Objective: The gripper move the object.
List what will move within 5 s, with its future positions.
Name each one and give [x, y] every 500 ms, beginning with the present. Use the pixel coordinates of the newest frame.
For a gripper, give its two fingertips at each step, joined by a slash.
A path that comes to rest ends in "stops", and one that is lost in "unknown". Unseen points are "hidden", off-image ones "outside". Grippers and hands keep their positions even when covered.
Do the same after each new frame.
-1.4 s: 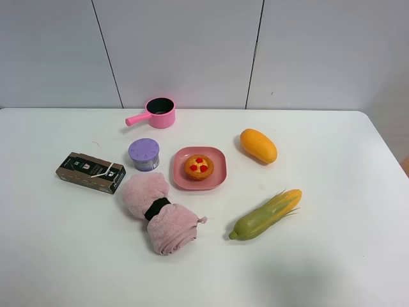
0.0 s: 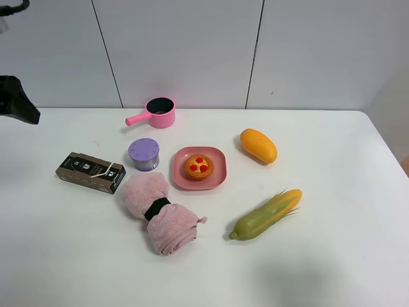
black robot gripper: [36, 123]/[33, 120] [89, 125]/[83, 121] [133, 136]/[125, 132] [157, 145]/[147, 139] [159, 133]/[145, 123] [154, 136]/[131, 121] [156, 150]/[129, 134] [154, 158]/[126, 143] [160, 158]/[133, 144] [159, 162]/[133, 148] [158, 166]/[133, 152]

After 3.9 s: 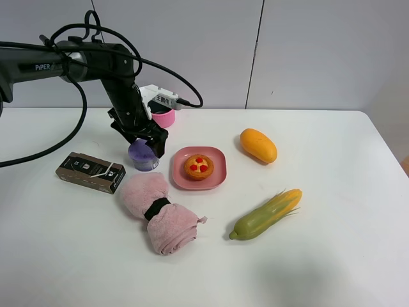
purple lidded round container: [144, 154] [144, 156] [144, 157] [143, 153] [151, 123] [260, 143] [311, 215] [318, 247] [308, 245] [301, 247] [296, 249]
black robot gripper: [160, 157]/[133, 143] [159, 161]/[133, 147] [159, 165]/[133, 151] [155, 163]/[133, 148] [163, 135]/[141, 120] [275, 164]/[249, 141] [332, 241]/[302, 209] [335, 280]/[309, 240] [321, 274]/[300, 237] [313, 276]/[293, 237] [309, 278]/[289, 235]

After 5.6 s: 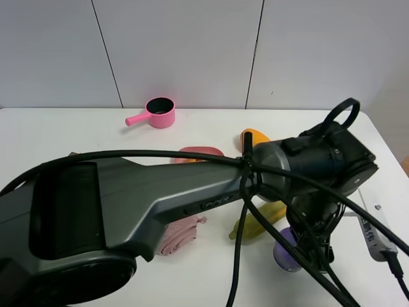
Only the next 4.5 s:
black robot gripper: [319, 270]/[298, 224] [325, 179]/[304, 151] [220, 75]/[205, 65] [139, 27]/[124, 15] outside outside outside outside outside outside

